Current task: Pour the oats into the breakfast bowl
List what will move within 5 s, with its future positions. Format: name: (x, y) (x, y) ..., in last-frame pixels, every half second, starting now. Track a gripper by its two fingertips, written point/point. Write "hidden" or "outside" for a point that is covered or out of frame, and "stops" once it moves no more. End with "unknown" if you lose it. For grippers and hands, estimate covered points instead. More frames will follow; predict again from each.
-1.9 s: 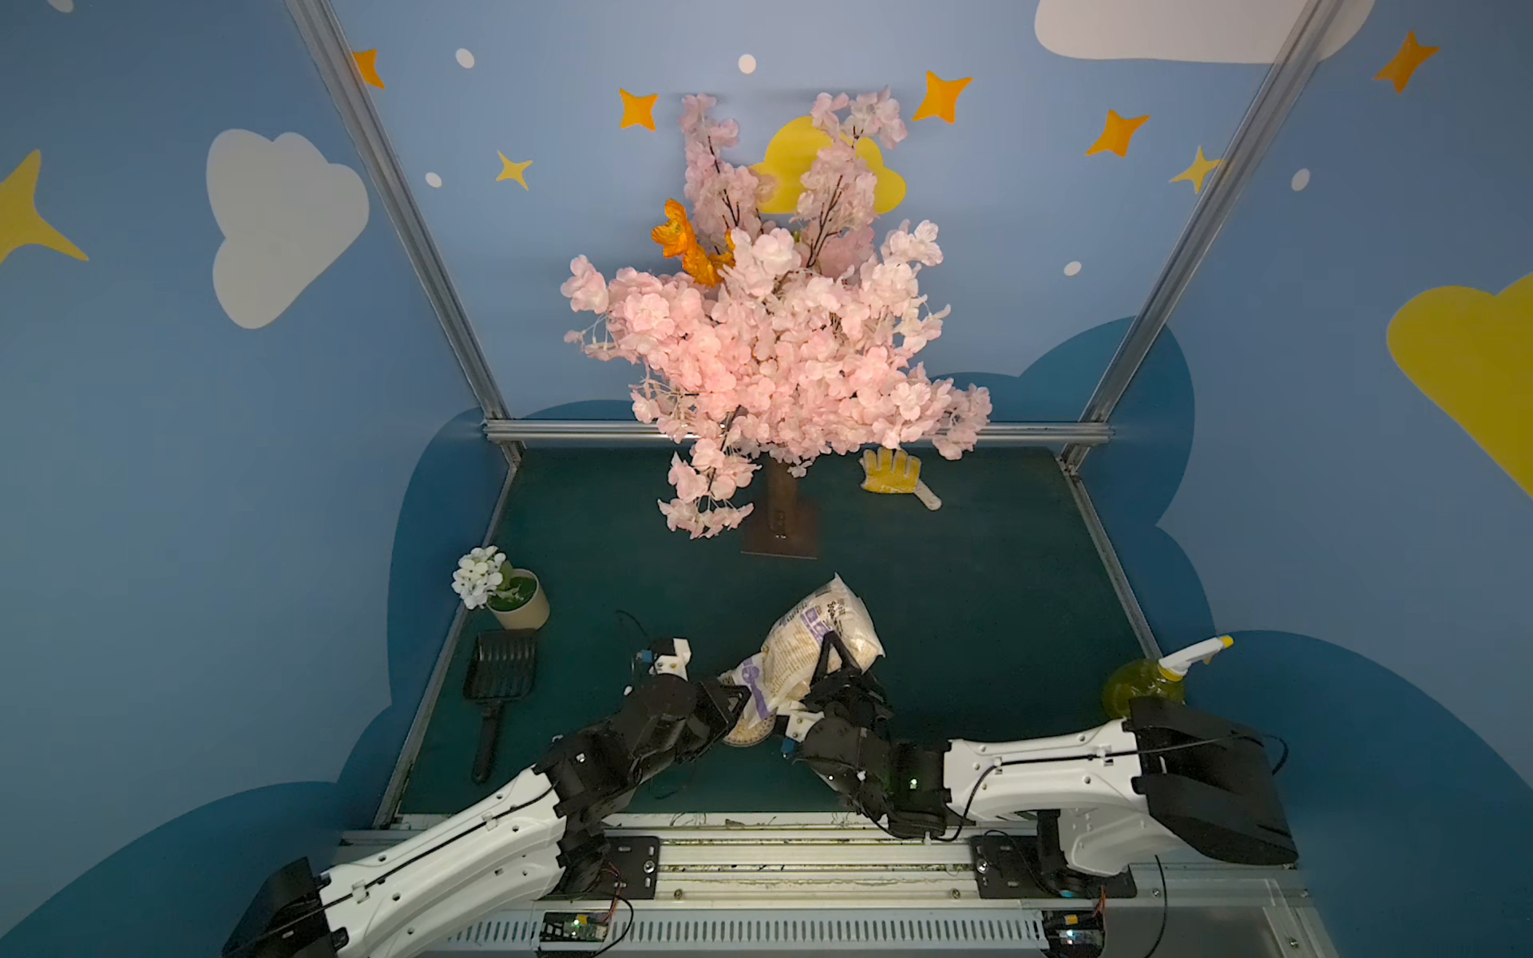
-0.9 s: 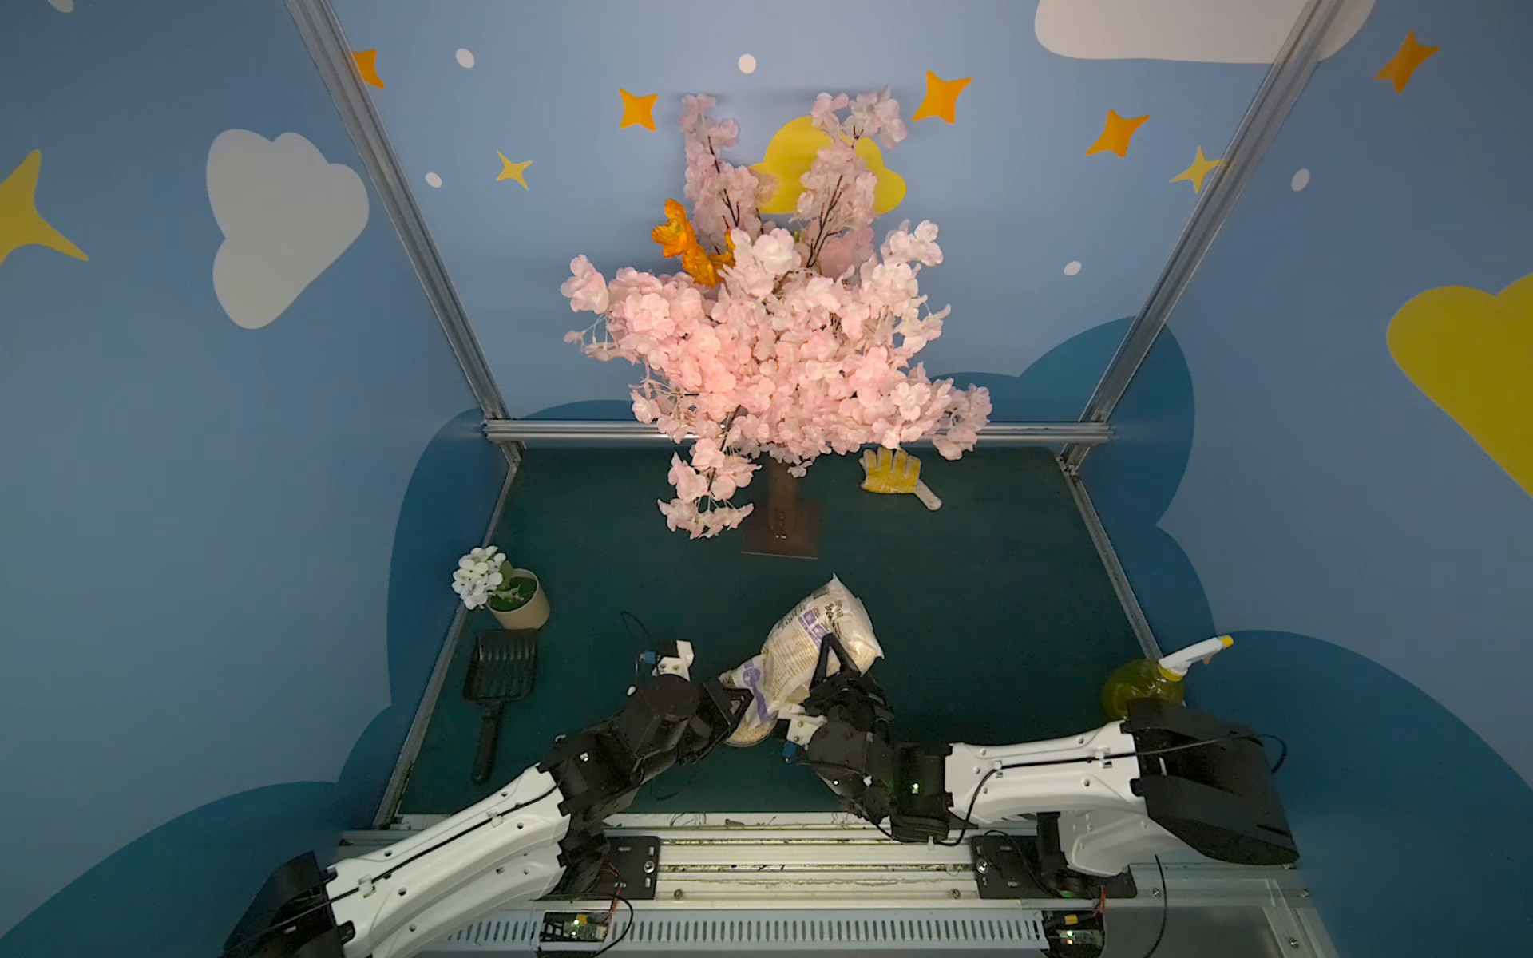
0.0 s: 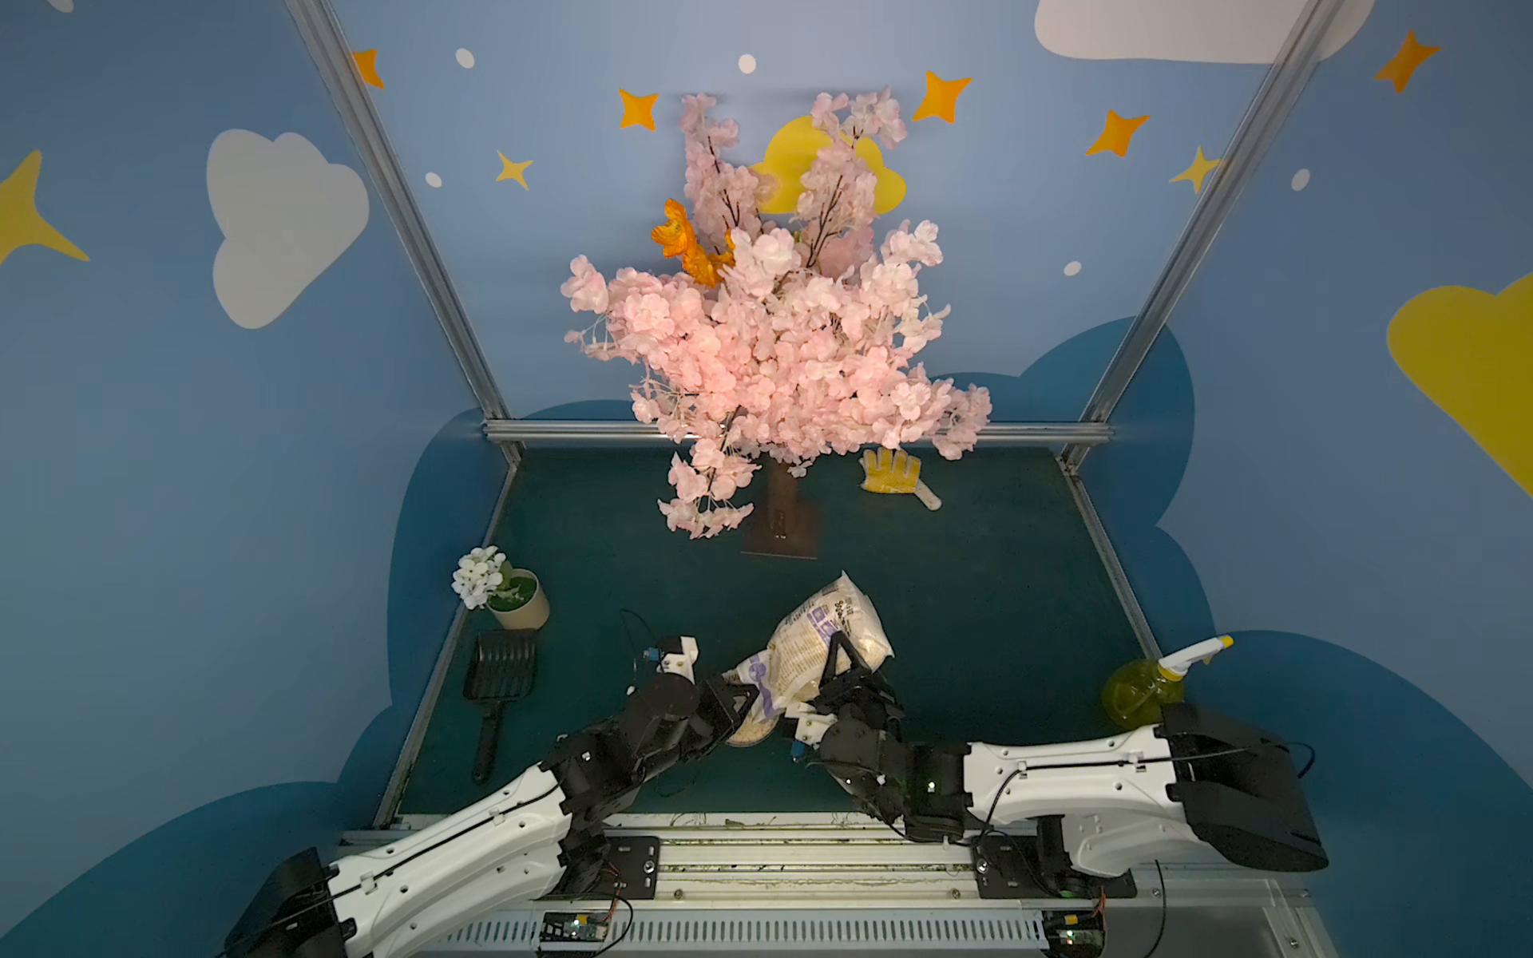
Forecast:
white and purple bag of oats: (814, 651) (814, 651) (814, 651) (814, 651) (814, 653) (816, 656) (821, 658) (826, 661) (826, 661) (837, 655) (850, 646)
robot's left gripper: (759, 689)/(759, 689) (756, 689)/(756, 689) (757, 689)/(757, 689) (753, 687)/(753, 687) (751, 687)/(751, 687) (752, 688)/(752, 688) (754, 684)/(754, 684) (757, 668)/(757, 668) (760, 649)/(760, 649) (779, 622)/(779, 622) (769, 601)/(784, 592)
robot's right gripper: (852, 643)/(841, 636) (851, 644)/(840, 637) (850, 645)/(839, 638) (849, 647)/(839, 640) (850, 651)/(840, 643) (852, 655)/(842, 647) (859, 660)/(852, 650) (869, 667)/(867, 654) (866, 672)/(869, 658) (870, 662)/(880, 646) (884, 683)/(894, 668)

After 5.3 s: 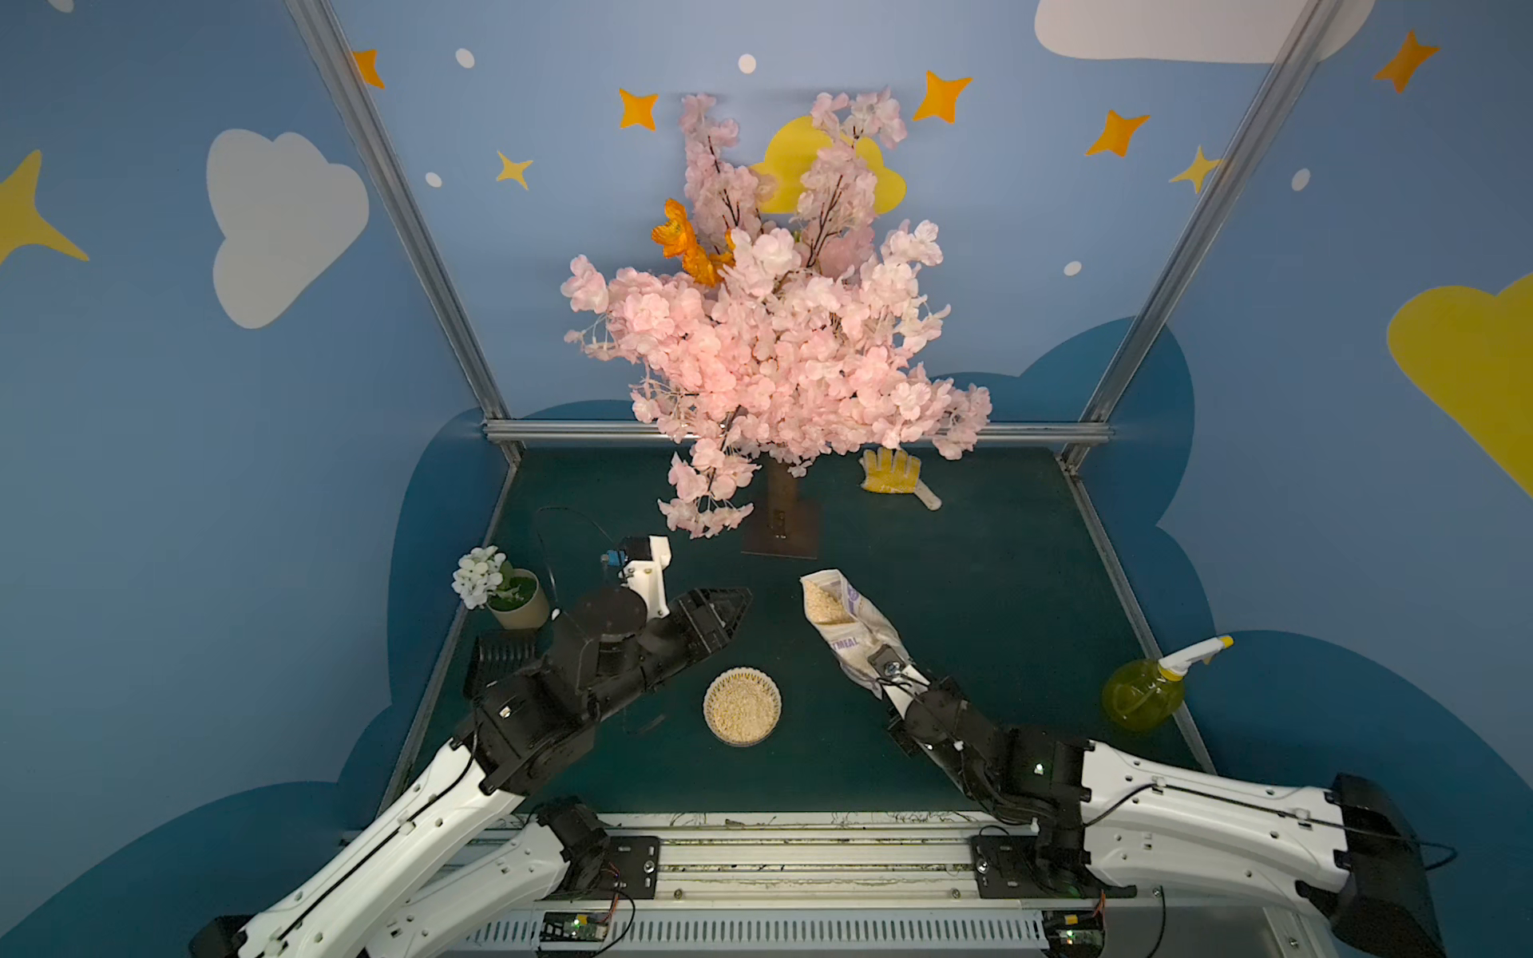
white and purple bag of oats: (860, 637) (846, 644) (834, 641) (832, 648) (838, 658) (838, 659) (838, 659) (836, 661) (843, 668) (854, 679) (862, 687)
robot's left gripper: (736, 605)/(754, 595) (757, 620)/(782, 608) (779, 632)/(800, 623) (770, 644)/(791, 634) (767, 649)/(788, 639) (760, 650)/(791, 652) (755, 662)/(793, 679) (751, 666)/(788, 684) (768, 667)/(803, 684) (786, 677)/(818, 693) (810, 674)/(841, 691)
robot's right gripper: (883, 676)/(897, 664) (861, 684)/(874, 675) (836, 678)/(850, 669) (816, 689)/(859, 662) (849, 680)/(902, 652) (892, 647)/(949, 604) (865, 660)/(904, 611) (850, 658)/(868, 631) (869, 658)/(870, 658) (889, 664)/(903, 652) (901, 684)/(902, 682)

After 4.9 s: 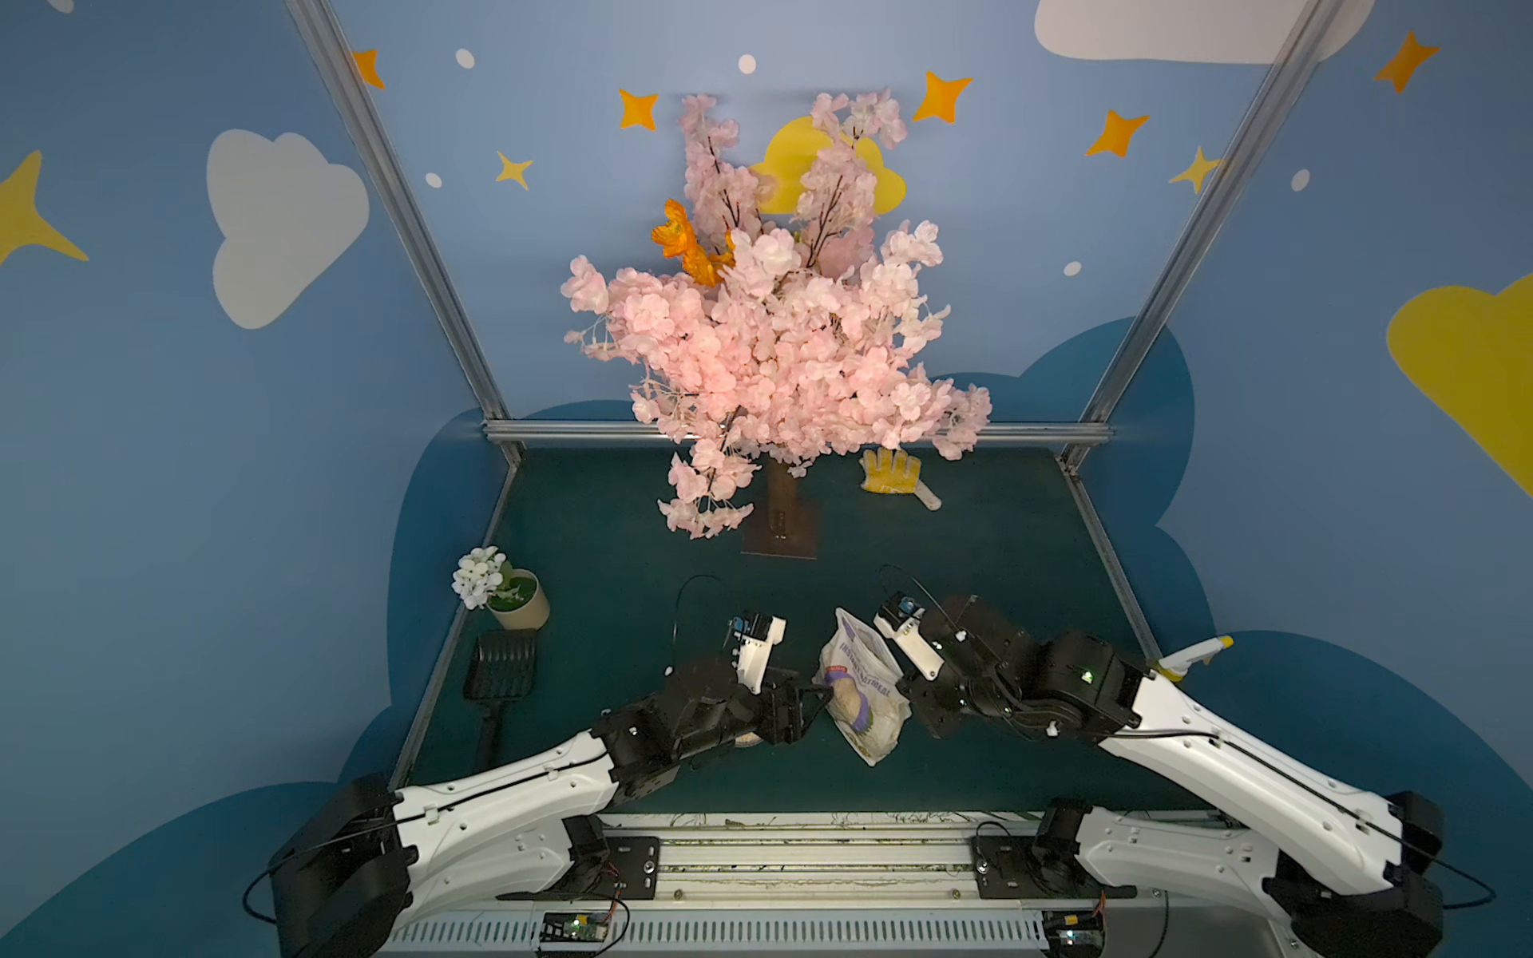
robot's right gripper: (898, 687)/(908, 677) (900, 680)/(900, 680) (881, 673)/(881, 673) (877, 661)/(896, 649) (871, 651)/(871, 650) (862, 643)/(874, 635) (854, 635)/(855, 634) (837, 628)/(845, 622) (839, 623)/(840, 622) (851, 644)/(867, 632) (864, 645)/(865, 645)

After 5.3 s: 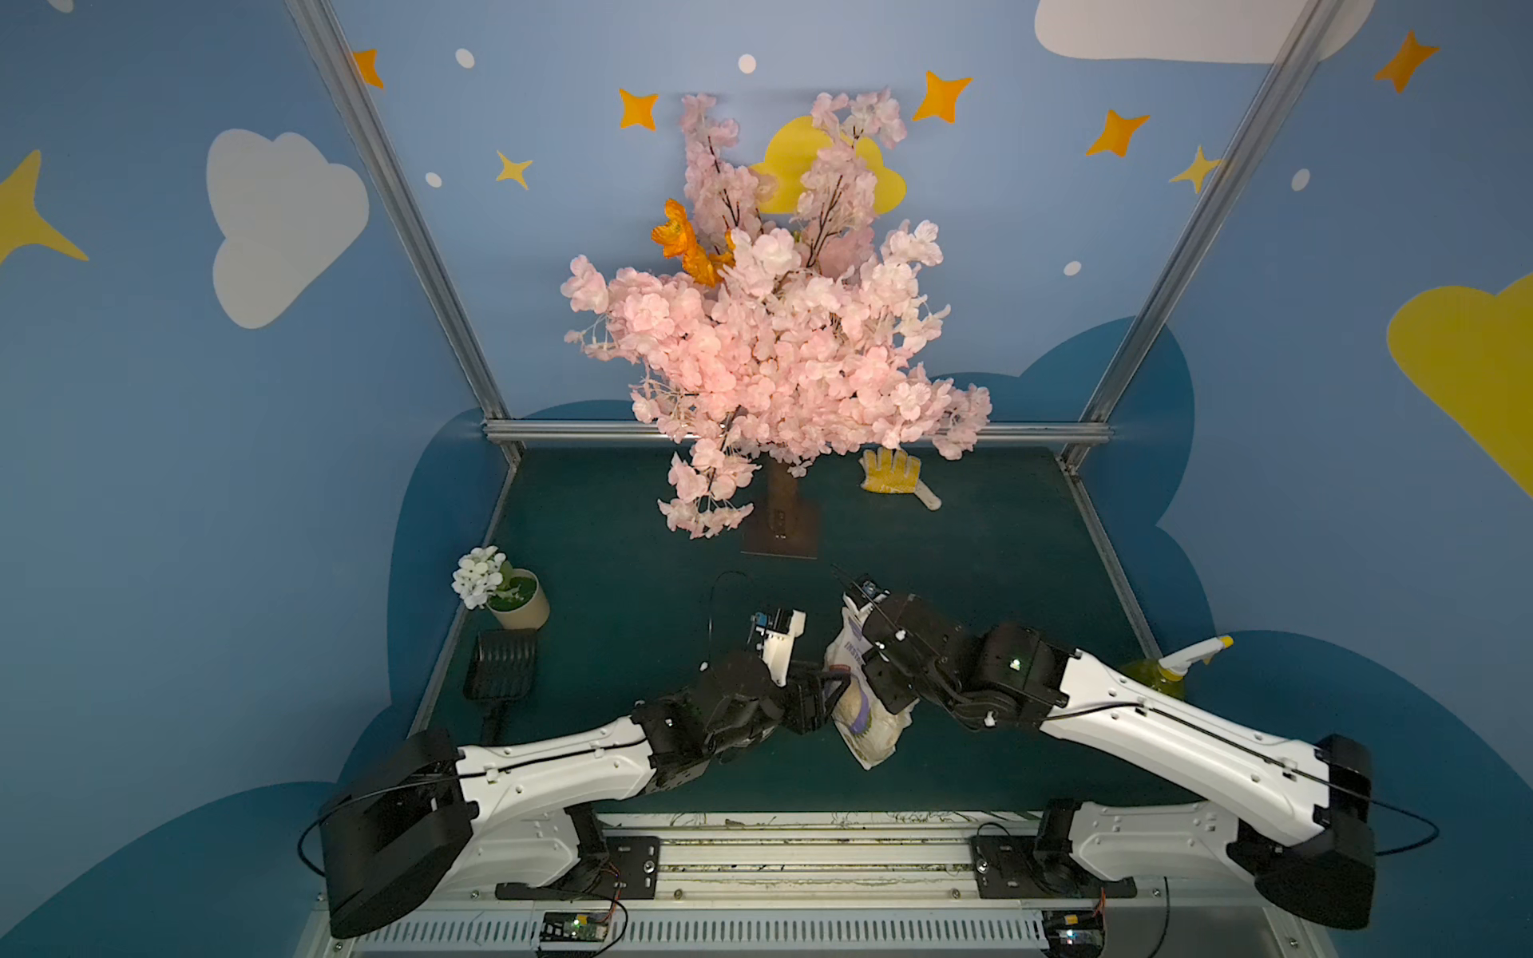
robot's right gripper: (868, 658)/(886, 645) (881, 660)/(882, 660) (894, 674)/(895, 673) (899, 686)/(911, 678) (904, 692)/(904, 692) (878, 669)/(892, 661) (871, 663)/(878, 659) (860, 641)/(861, 641) (847, 639)/(866, 627) (846, 623)/(847, 623) (847, 622)/(858, 616)

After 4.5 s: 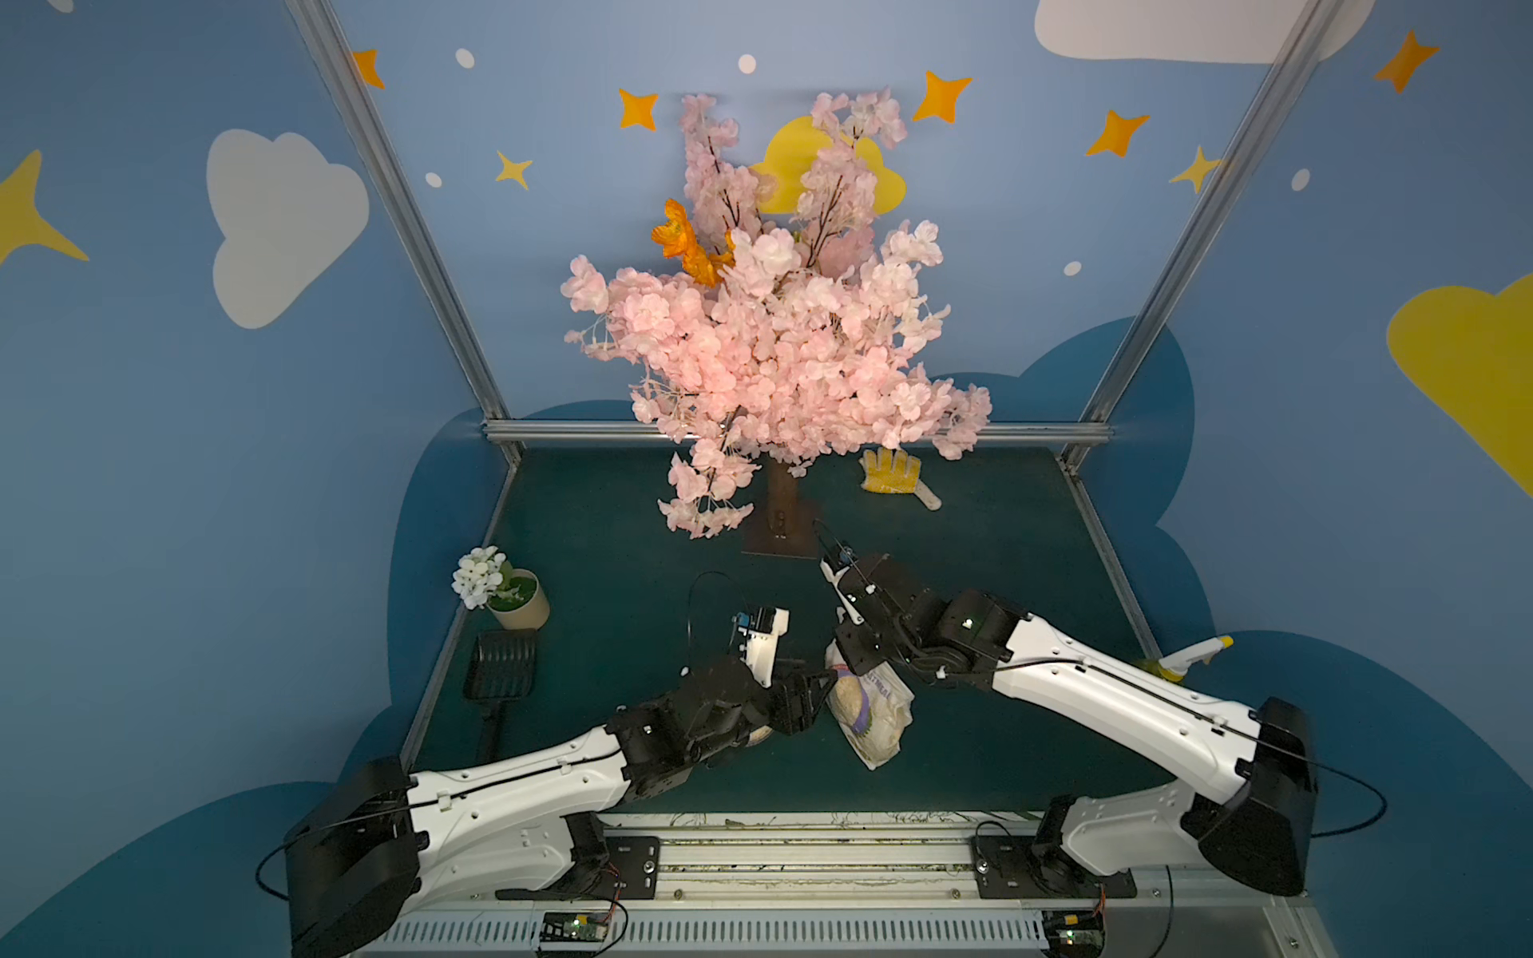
robot's right gripper: (846, 623)/(847, 623) (847, 622)/(858, 616) (849, 619)/(849, 619) (844, 620)/(851, 616) (841, 626)/(849, 622) (842, 627)/(842, 627) (841, 631)/(846, 628) (854, 638)/(855, 638) (861, 645)/(866, 642) (869, 652)/(869, 652) (877, 659)/(880, 657)

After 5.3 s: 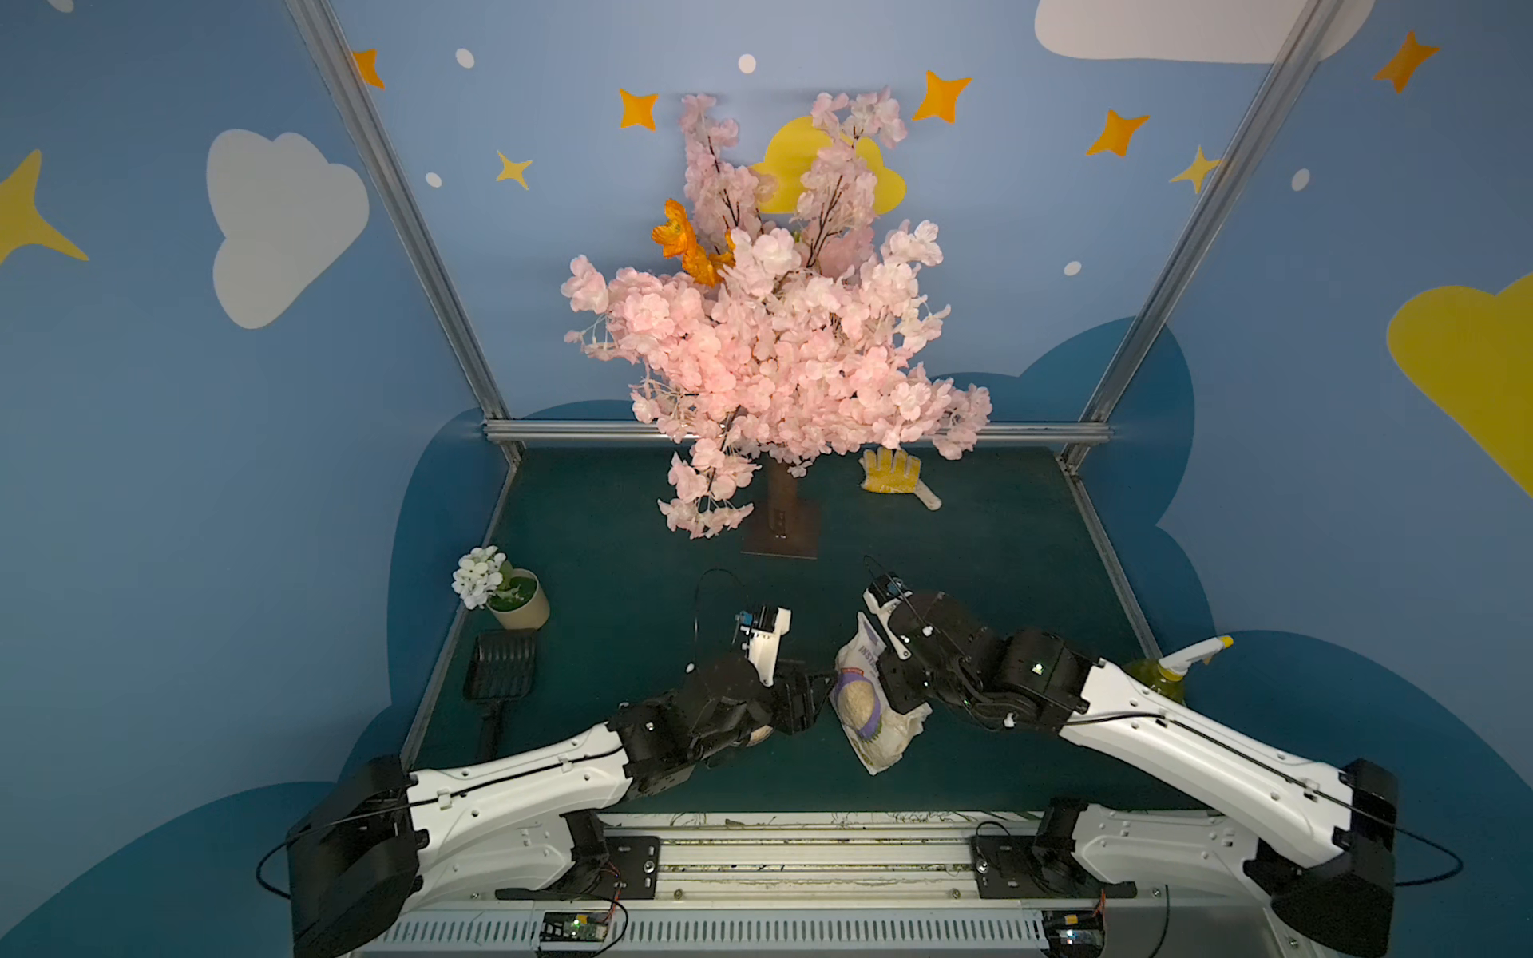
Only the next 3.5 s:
robot's left gripper: (810, 663)/(840, 674) (811, 664)/(842, 675) (812, 665)/(843, 677) (813, 666)/(844, 678) (785, 640)/(821, 660) (609, 573)/(673, 566) (562, 611)/(622, 594) (596, 584)/(653, 584)
robot's right gripper: (881, 660)/(882, 659) (891, 668)/(891, 667) (892, 672)/(897, 670) (896, 682)/(910, 675) (918, 644)/(977, 624) (1040, 557)/(1097, 588) (1013, 584)/(1071, 602) (994, 584)/(1051, 593)

